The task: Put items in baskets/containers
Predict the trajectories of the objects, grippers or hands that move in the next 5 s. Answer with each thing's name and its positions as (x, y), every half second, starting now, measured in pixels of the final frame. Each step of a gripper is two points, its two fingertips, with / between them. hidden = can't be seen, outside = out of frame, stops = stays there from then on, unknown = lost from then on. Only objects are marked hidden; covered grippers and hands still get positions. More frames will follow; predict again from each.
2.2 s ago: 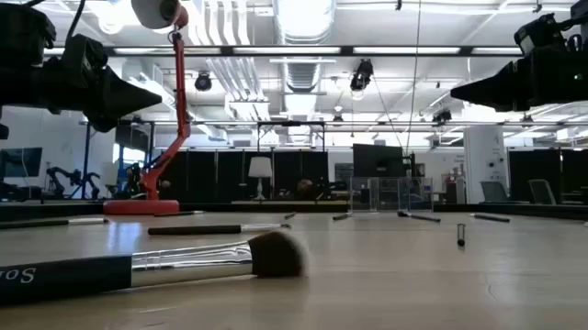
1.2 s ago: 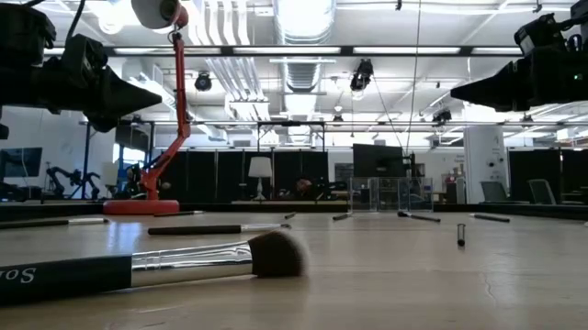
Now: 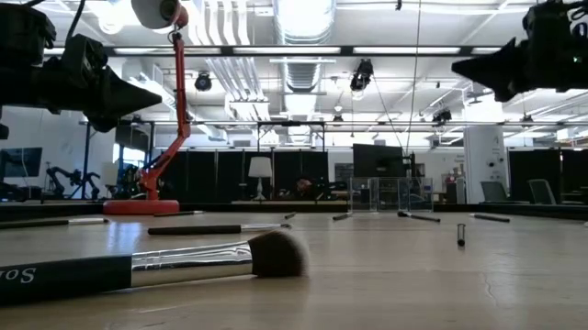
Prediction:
thin black makeup brush: (490, 217) (490, 217) (490, 217) (490, 217) (490, 217) (490, 217) (490, 217) (495, 217) (476, 206) (438, 178) (397, 148)
robot's right gripper: (452, 65)/(452, 65) (454, 58)/(454, 58) (436, 88)/(436, 88) (432, 121)/(432, 121) (456, 173)/(457, 173) (474, 209)/(483, 209) (466, 217)/(475, 218) (467, 217)/(467, 217) (446, 192)/(446, 192) (399, 142)/(399, 142) (386, 120)/(386, 120)

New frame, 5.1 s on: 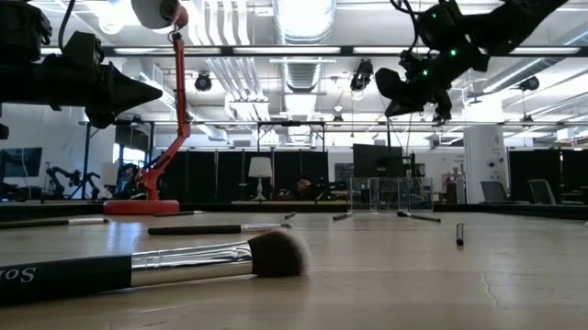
thin black makeup brush: (389, 142) (387, 155) (386, 181) (386, 185) (392, 186) stops
robot's right gripper: (386, 116)/(386, 116) (384, 131)/(384, 131) (386, 157)/(386, 157) (391, 162)/(391, 162) (397, 158)/(397, 158) (387, 155)/(388, 155) (379, 142)/(384, 143) (372, 168)/(372, 168) (373, 176)/(373, 176) (370, 166)/(370, 166) (371, 149)/(371, 149)

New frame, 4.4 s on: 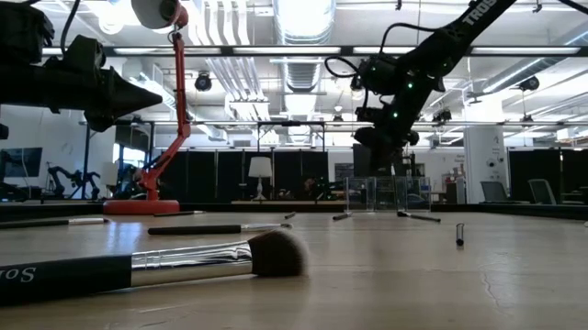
black and silver makeup brush: (49, 223) (49, 223) (49, 223) (49, 223) (49, 223) (49, 223) (46, 223) (106, 206) (196, 161) (264, 129) (282, 127)
robot's left gripper: (158, 108)/(158, 108) (158, 113)/(158, 113) (162, 124)/(162, 124) (134, 159)/(134, 159) (105, 186)/(111, 185) (99, 208)/(108, 209) (96, 219)/(99, 219) (149, 187)/(149, 187) (231, 110)/(231, 110) (281, 92)/(281, 92) (288, 82)/(288, 82)
robot's right gripper: (371, 171)/(371, 171) (372, 156)/(372, 156) (379, 124)/(379, 124) (383, 124)/(383, 124) (381, 120)/(381, 120) (380, 119)/(380, 119) (380, 119)/(380, 119) (380, 120)/(380, 120) (360, 93)/(360, 93) (316, 117)/(316, 120) (280, 98)/(283, 109)

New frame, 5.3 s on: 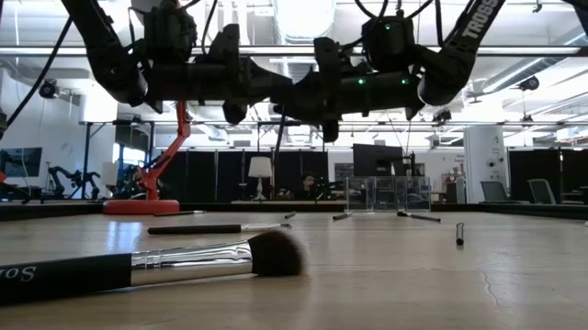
black and silver makeup brush: (281, 127) (286, 126) (346, 141) (379, 155) (379, 150) (381, 153) (382, 165) (384, 176) (382, 183) (377, 186) (375, 186)
robot's left gripper: (287, 83)/(287, 83) (276, 83)/(276, 80) (250, 77)/(250, 73) (248, 82)/(247, 78) (248, 82)/(248, 78) (248, 82)/(248, 78) (248, 83)/(248, 79) (248, 84)/(248, 80) (248, 85)/(248, 81) (250, 99)/(250, 96) (236, 144)/(236, 144)
robot's right gripper: (271, 100)/(273, 107) (277, 105)/(277, 105) (339, 122)/(339, 122) (370, 137)/(370, 137) (370, 131)/(370, 131) (372, 134)/(373, 134) (372, 147)/(372, 147) (375, 155)/(376, 155) (379, 158)/(381, 159) (381, 148)/(381, 148) (366, 133)/(366, 133)

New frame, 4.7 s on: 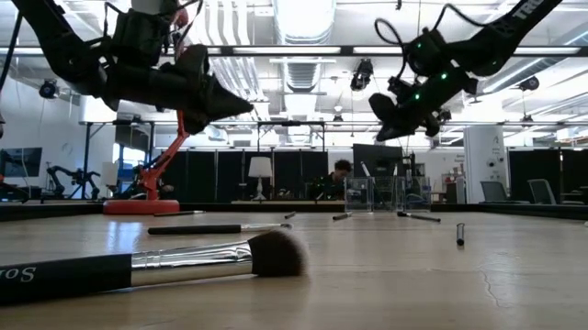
slim black makeup brush: (179, 214) (179, 214) (179, 214) (179, 214) (179, 214) (179, 214) (202, 190) (231, 160) (255, 136) (259, 132) (280, 130)
robot's left gripper: (249, 107)/(249, 106) (223, 164)/(224, 164) (224, 185)/(229, 184) (206, 190)/(212, 190) (194, 201)/(200, 203) (194, 213)/(197, 214) (217, 186)/(217, 186) (247, 137)/(247, 137) (260, 106)/(260, 106) (264, 97)/(264, 97) (264, 95)/(264, 95)
robot's right gripper: (376, 140)/(377, 140) (361, 126)/(361, 126) (361, 124)/(361, 124) (359, 124)/(359, 124) (359, 124)/(359, 124) (359, 124)/(359, 124) (359, 124)/(359, 124) (351, 115)/(351, 115) (305, 107)/(306, 110) (267, 106)/(271, 115) (253, 109)/(255, 113)

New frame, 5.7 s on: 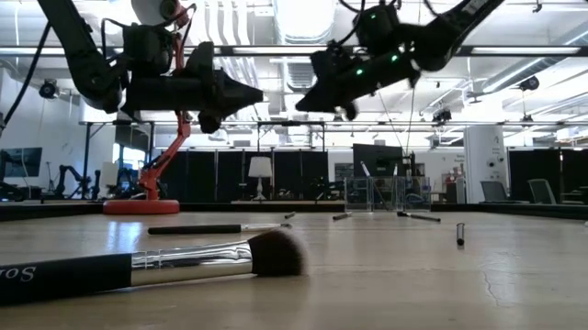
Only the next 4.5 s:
slim black makeup brush: (310, 126) (367, 152) (380, 172) (381, 180) (379, 184) (377, 188) stops
robot's left gripper: (259, 97)/(259, 94) (258, 103)/(258, 101) (258, 104)/(258, 102) (258, 107)/(258, 104) (257, 109)/(258, 106) (257, 115)/(257, 113) (241, 147)/(241, 147) (200, 131)/(200, 131) (219, 143)/(224, 131) (254, 194)/(277, 188)
robot's right gripper: (298, 108)/(298, 108) (361, 132)/(361, 132) (372, 162)/(372, 162) (372, 166)/(373, 166) (373, 162)/(373, 162) (362, 137)/(362, 137) (372, 114)/(372, 114) (369, 106)/(369, 106) (368, 98)/(368, 98) (372, 89)/(372, 89)

